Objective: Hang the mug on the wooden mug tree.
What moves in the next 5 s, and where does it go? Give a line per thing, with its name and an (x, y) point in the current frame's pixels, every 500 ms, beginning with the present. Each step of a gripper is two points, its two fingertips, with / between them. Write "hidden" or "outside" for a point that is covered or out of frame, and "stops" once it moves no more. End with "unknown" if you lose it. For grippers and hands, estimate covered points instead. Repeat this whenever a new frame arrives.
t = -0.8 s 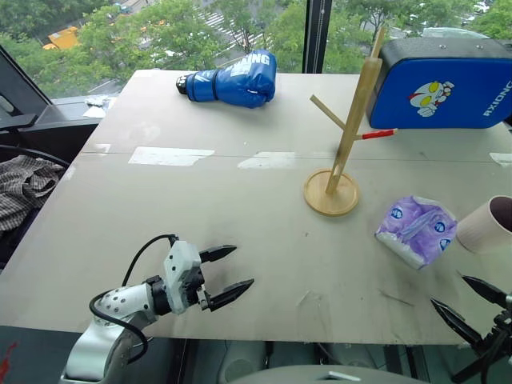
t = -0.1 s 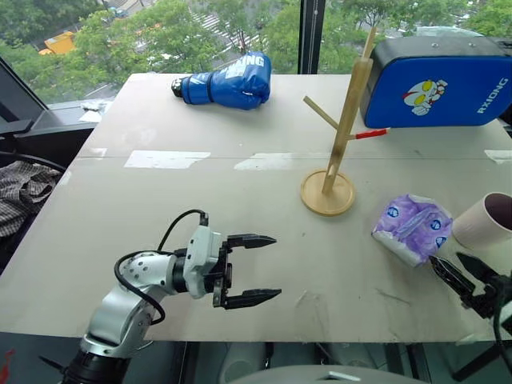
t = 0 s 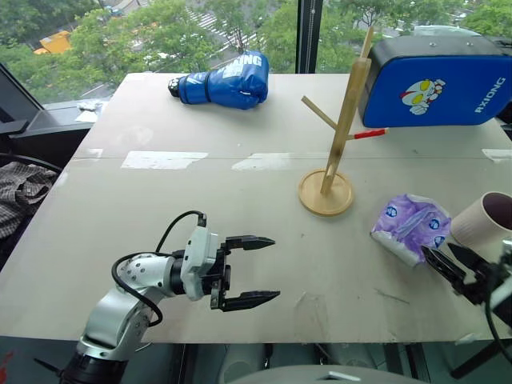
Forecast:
purple tissue pack: (414, 230) (408, 220) (465, 167) hidden hidden hidden hidden hidden hidden hidden hidden
pale pink mug: (487, 222) (487, 222) (487, 222) (487, 222) (487, 222) (487, 222) (487, 222) (480, 221) (469, 215) (463, 211) (455, 210)
left gripper: (275, 242)/(280, 293) (270, 229)/(278, 277) (287, 232)/(296, 285) (292, 212)/(302, 263) (295, 207)/(305, 256) (297, 208)/(306, 260) (291, 208)/(302, 259) (288, 209)/(299, 259) (286, 208)/(296, 260) (281, 211)/(291, 263) (277, 211)/(288, 262)
right gripper: (421, 246)/(447, 242) (404, 236)/(414, 233) (458, 195)/(466, 191) outside outside outside outside (494, 233)/(507, 213) (480, 226)/(496, 206) (475, 217)/(500, 198) (472, 214)/(480, 202)

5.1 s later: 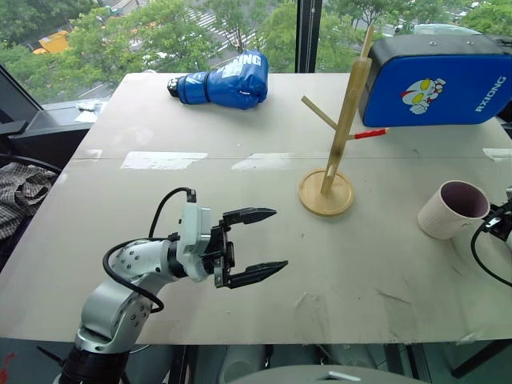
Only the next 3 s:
pale pink mug: (454, 210) (450, 205) (421, 166) (400, 148) (384, 156) (380, 161) (380, 164)
wooden mug tree: (342, 142) (342, 142) (342, 142) (343, 140) (348, 138) (355, 139) (358, 139)
left gripper: (277, 211)/(288, 262) (278, 207)/(290, 257) (255, 208)/(268, 255) (232, 194)/(250, 240) (220, 180)/(242, 224) (234, 183)/(255, 223) (246, 191)/(265, 227)
right gripper: (472, 214)/(477, 202) (469, 206)/(473, 197) (440, 152)/(443, 142) (413, 122)/(415, 114) (391, 130)/(383, 117) (412, 154)/(418, 132) (443, 182)/(466, 158)

